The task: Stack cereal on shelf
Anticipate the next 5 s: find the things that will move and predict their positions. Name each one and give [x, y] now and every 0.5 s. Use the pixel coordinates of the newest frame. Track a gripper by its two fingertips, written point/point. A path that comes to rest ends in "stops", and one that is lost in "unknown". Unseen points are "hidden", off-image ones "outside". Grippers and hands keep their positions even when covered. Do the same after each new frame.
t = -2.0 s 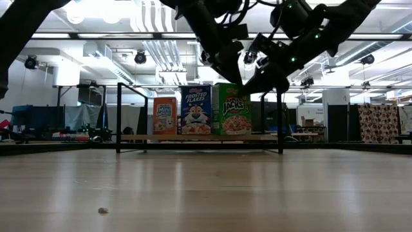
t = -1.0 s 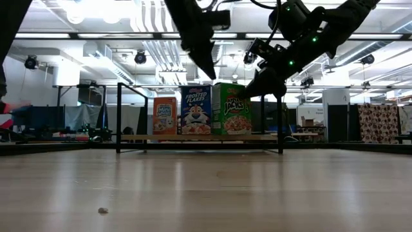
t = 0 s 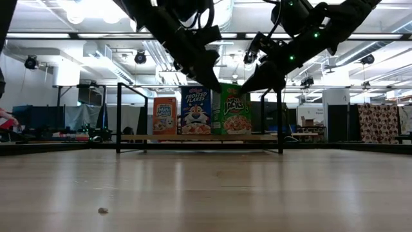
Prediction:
robot's left gripper: [216, 88]/[218, 89] [215, 91]/[218, 92] [216, 90]/[219, 91] [216, 90]/[219, 91] [217, 90]/[219, 91] [218, 88]/[221, 89] [220, 68]/[223, 69] [200, 21]/[202, 19] [191, 9]/[192, 6] stops
robot's right gripper: [238, 93]/[238, 93] [242, 80]/[242, 80] [240, 54]/[236, 57] [235, 81]/[230, 84] [230, 84]/[225, 84] [232, 93]/[228, 92] [235, 91]/[233, 92] [236, 92]/[235, 93] [236, 93]/[235, 93] [236, 96]/[235, 96] [237, 97]/[236, 97]

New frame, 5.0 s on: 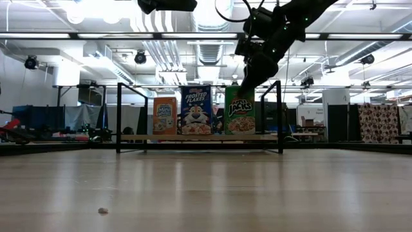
orange Mini-Wheats box: hidden hidden hidden hidden hidden hidden hidden hidden [95, 70] [114, 81] [138, 95]
robot's left gripper: [191, 7]/[193, 4] [188, 9]/[190, 6] [152, 45]/[154, 40] [85, 30]/[90, 22] outside outside outside outside [44, 44]/[45, 32] [125, 46]/[123, 41] [144, 68]/[140, 68]
robot's right gripper: [237, 97]/[236, 97] [239, 72]/[239, 73] [255, 34]/[251, 40] [256, 25]/[251, 30] [255, 27]/[250, 31] [255, 27]/[251, 32] [255, 28]/[251, 32] [255, 28]/[251, 32] [256, 29]/[251, 33] stops

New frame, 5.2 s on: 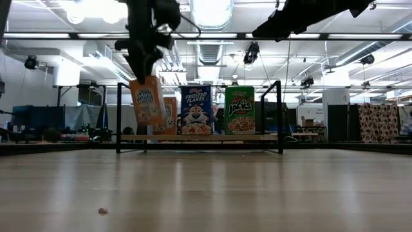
orange Mini-Wheats box: [148, 101] [154, 105] [159, 109] [160, 110] stops
robot's left gripper: [145, 82]/[140, 82] [159, 90]/[155, 90] [157, 93]/[153, 92] [158, 93]/[155, 92] [157, 93]/[154, 92] [157, 95]/[153, 94] [159, 96]/[155, 95] [162, 95]/[157, 94] [151, 79]/[150, 78] [138, 92]/[137, 92] [142, 92]/[142, 92]

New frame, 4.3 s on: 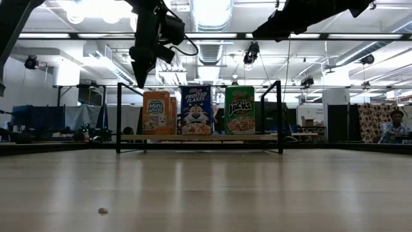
robot's left gripper: [139, 88]/[139, 88] [140, 92]/[140, 92] [144, 92]/[143, 93] [147, 89]/[147, 89] [177, 30]/[177, 30] outside outside outside outside outside outside
robot's right gripper: [257, 31]/[252, 35] [257, 31]/[252, 35] [257, 31]/[252, 35] [257, 31]/[252, 35] [263, 31]/[259, 40] outside/[279, 11] [385, 27]/[388, 39] outside outside outside outside

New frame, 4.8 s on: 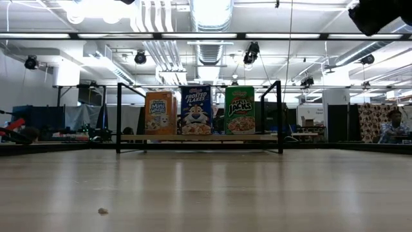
orange Mini-Wheats box: hidden hidden [255, 58] [216, 31] [185, 28] [166, 62] [153, 90] [157, 101] [164, 104] [158, 104] [156, 108]
robot's right gripper: outside [365, 61]/[361, 68] [291, 42]/[289, 48] [231, 15]/[233, 21] [201, 11]/[203, 15] [175, 46]/[177, 46] [160, 73]/[161, 71] [160, 85]/[163, 84] [161, 88]/[165, 86] [154, 86]/[158, 85] [150, 91]/[154, 89]

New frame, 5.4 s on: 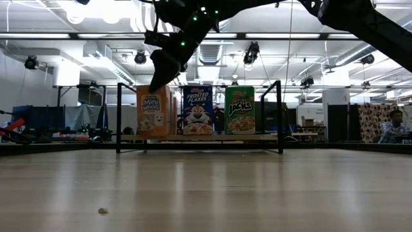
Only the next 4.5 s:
robot's left gripper: outside [129, 6]/[129, 6] [128, 94]/[128, 94] [146, 117]/[146, 117] [149, 113]/[149, 113] [153, 108]/[153, 108] stops
robot's right gripper: [150, 91]/[155, 89] [151, 84]/[156, 82] [154, 90]/[158, 88] [156, 86]/[159, 84] [165, 61]/[167, 61] [181, 32]/[182, 35] [190, 6]/[190, 14] [171, 53]/[172, 55] [165, 84]/[165, 84] [164, 90]/[165, 90]

